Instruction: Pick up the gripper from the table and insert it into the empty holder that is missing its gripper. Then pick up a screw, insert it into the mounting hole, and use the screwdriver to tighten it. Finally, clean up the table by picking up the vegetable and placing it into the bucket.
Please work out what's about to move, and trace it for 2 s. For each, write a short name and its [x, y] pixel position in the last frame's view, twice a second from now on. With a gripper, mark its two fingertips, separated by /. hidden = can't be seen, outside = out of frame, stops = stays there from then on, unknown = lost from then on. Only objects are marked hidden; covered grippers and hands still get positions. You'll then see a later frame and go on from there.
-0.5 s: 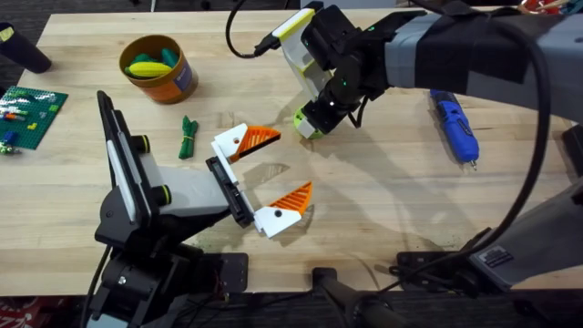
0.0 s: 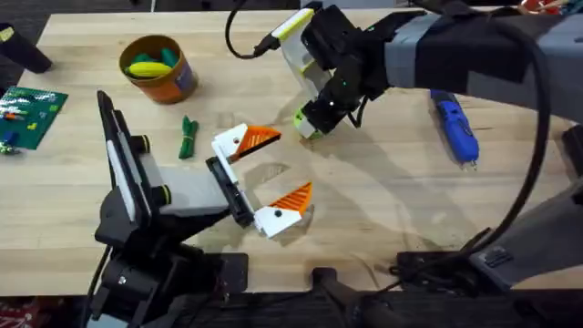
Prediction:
right gripper: [312, 128]/[317, 120] [308, 122]/[314, 115] [303, 114]/[310, 107] stops

